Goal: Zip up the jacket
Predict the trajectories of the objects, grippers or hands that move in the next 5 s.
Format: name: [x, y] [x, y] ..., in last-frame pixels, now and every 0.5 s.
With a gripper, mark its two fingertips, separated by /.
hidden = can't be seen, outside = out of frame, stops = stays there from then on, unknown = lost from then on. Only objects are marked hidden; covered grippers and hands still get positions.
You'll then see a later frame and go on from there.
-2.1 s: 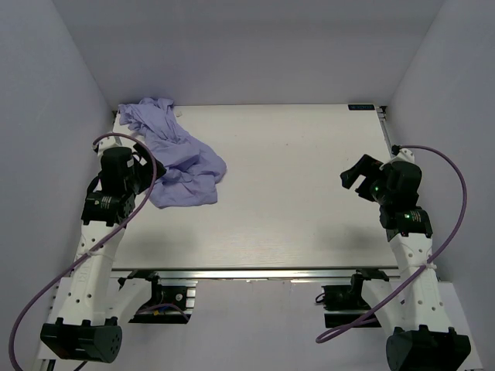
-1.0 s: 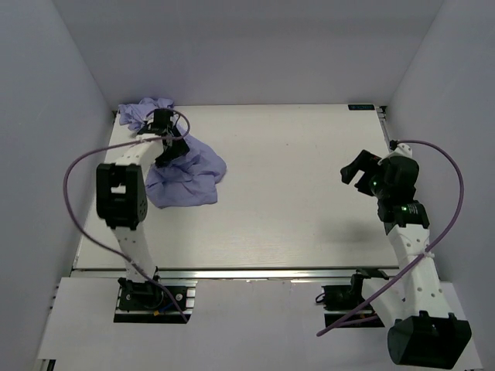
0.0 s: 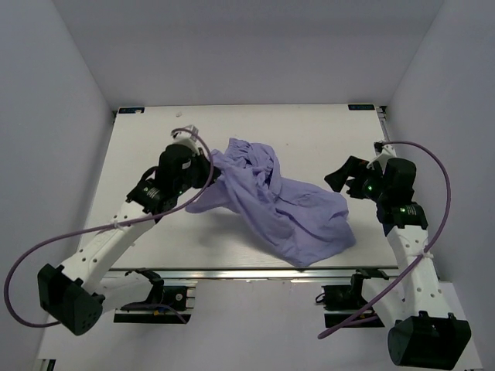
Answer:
lavender jacket: [276, 202] [263, 209] [258, 199] [247, 156] [249, 154] [279, 179] [283, 189] [284, 189] [284, 189] [285, 189] [289, 190]
robot's left gripper: [219, 170]/[219, 170] [197, 183]/[197, 183] [195, 159]/[195, 159] [126, 95]/[126, 95] [43, 50]/[43, 50] [182, 98]/[182, 98] [207, 152]/[207, 152] [191, 163]/[212, 153] [185, 179]/[206, 168] [203, 176]/[211, 172] [206, 160]/[206, 160]
robot's right gripper: [326, 177]/[345, 181] [311, 198]/[334, 202] [323, 206]/[323, 206] [387, 105]/[387, 105] [491, 62]/[491, 62] [364, 64]/[364, 64] [317, 106]/[335, 111] [317, 124]/[337, 129] [308, 139]/[328, 145] [308, 135]/[322, 140] [314, 120]/[314, 120]

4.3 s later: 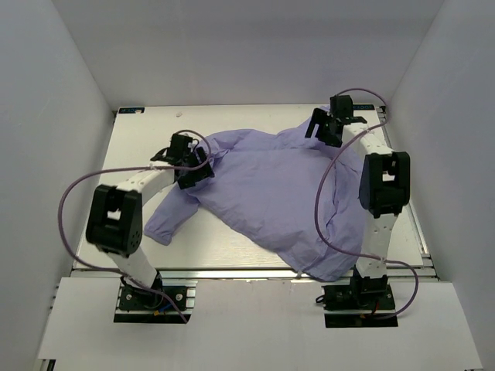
lavender jacket: [284, 189] [287, 190] [291, 190] [297, 197] [296, 198] [285, 196] [266, 174] [254, 165] stops
robot's left gripper: [195, 184]/[213, 175] [207, 167]/[207, 167] [199, 162]/[199, 162] [227, 250]/[249, 250] [252, 195]/[276, 196] [229, 187]/[249, 181] [209, 153]/[226, 145] [223, 147]/[245, 145] [281, 228]/[301, 241] [286, 244]/[301, 254] [285, 236]/[285, 236]
robot's right gripper: [307, 137]/[326, 143] [312, 129]/[312, 129] [340, 98]/[340, 98] [350, 122]/[358, 127] [350, 156]/[371, 168] [305, 195]/[326, 200] [271, 166]/[291, 170] [303, 146]/[323, 153] [333, 164]/[352, 175] [329, 154]/[345, 163] [332, 160]/[332, 160]

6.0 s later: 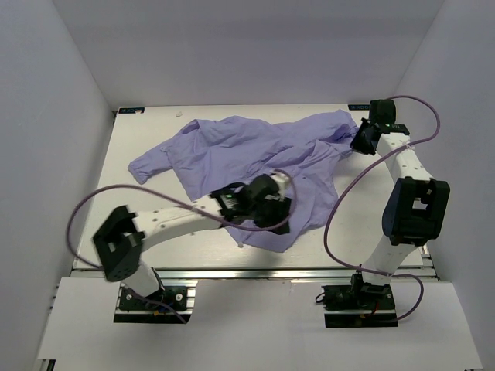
robot's left gripper: [276, 226]/[290, 232] [312, 231]/[331, 245] [302, 218]/[321, 231] [310, 213]/[310, 213] [301, 224]/[301, 224] [306, 226]/[306, 226] [292, 214]/[300, 218] [316, 255]/[337, 271] [311, 247]/[328, 259] [314, 247]/[314, 247] [254, 210]/[255, 210]
robot's right gripper: [355, 149]/[355, 149] [351, 155]/[351, 155] [348, 161]/[348, 161] [345, 168]/[345, 168] [346, 165]/[346, 165] [349, 162]/[349, 162] [350, 159]/[350, 159] [347, 168]/[347, 168] [350, 171]/[350, 171] [349, 172]/[349, 172] [360, 164]/[360, 164]

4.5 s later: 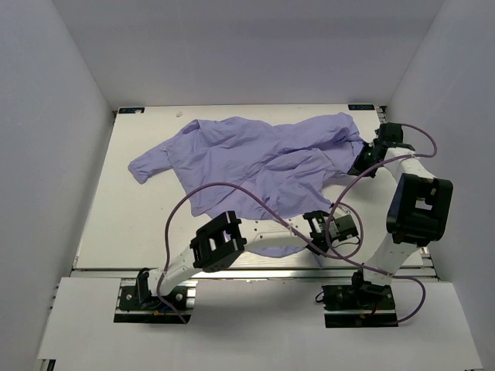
lavender jacket: [258, 175] [250, 169] [245, 170] [244, 171] [244, 171] [245, 171] [253, 173] [258, 174] stops
robot's left gripper: [314, 247]/[314, 247] [254, 210]/[254, 210] [217, 194]/[217, 194] [191, 218]/[213, 211] [190, 182]/[214, 175] [194, 166]/[216, 163] [211, 209]/[234, 205] [237, 205]/[260, 200] [223, 192]/[248, 187] [202, 217]/[227, 211] [203, 217]/[228, 210]
robot's right gripper: [349, 172]/[349, 172] [360, 164]/[360, 164] [327, 124]/[327, 124] [288, 133]/[308, 136] [270, 192]/[292, 191] [269, 200]/[290, 201] [305, 170]/[325, 175] [313, 147]/[333, 150] [272, 199]/[293, 193] [272, 218]/[288, 213] [281, 216]/[282, 216]

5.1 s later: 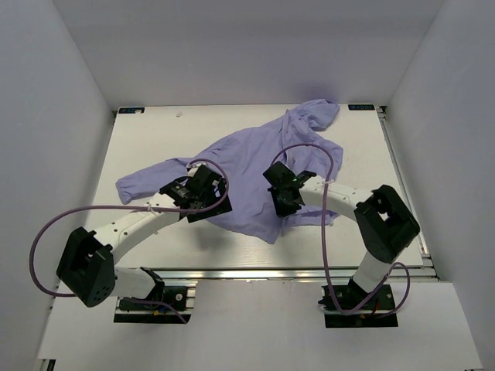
robot's right gripper: [282, 215]/[282, 215] [296, 235]/[296, 235] [282, 254]/[293, 249] [281, 246]/[301, 237] [290, 245]/[303, 240] [290, 248]/[303, 244] [287, 246]/[301, 242] [292, 245]/[305, 242] [288, 245]/[304, 243] [290, 245]/[303, 243] [295, 242]/[295, 242]

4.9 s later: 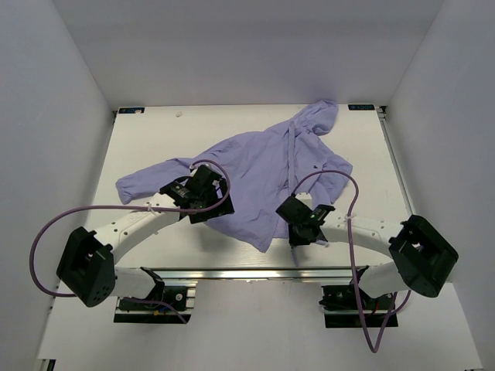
robot's left gripper: [207, 218]/[232, 212] [231, 224]/[255, 226] [247, 240]/[266, 247] [247, 243]/[262, 249] [258, 247]/[260, 247] [264, 239]/[264, 239] [276, 204]/[276, 204] stops
robot's right gripper: [295, 242]/[296, 242] [294, 234]/[294, 234] [302, 235]/[302, 235] [303, 235]/[303, 235] [305, 235]/[305, 235] [300, 234]/[300, 234] [285, 211]/[285, 211] stops

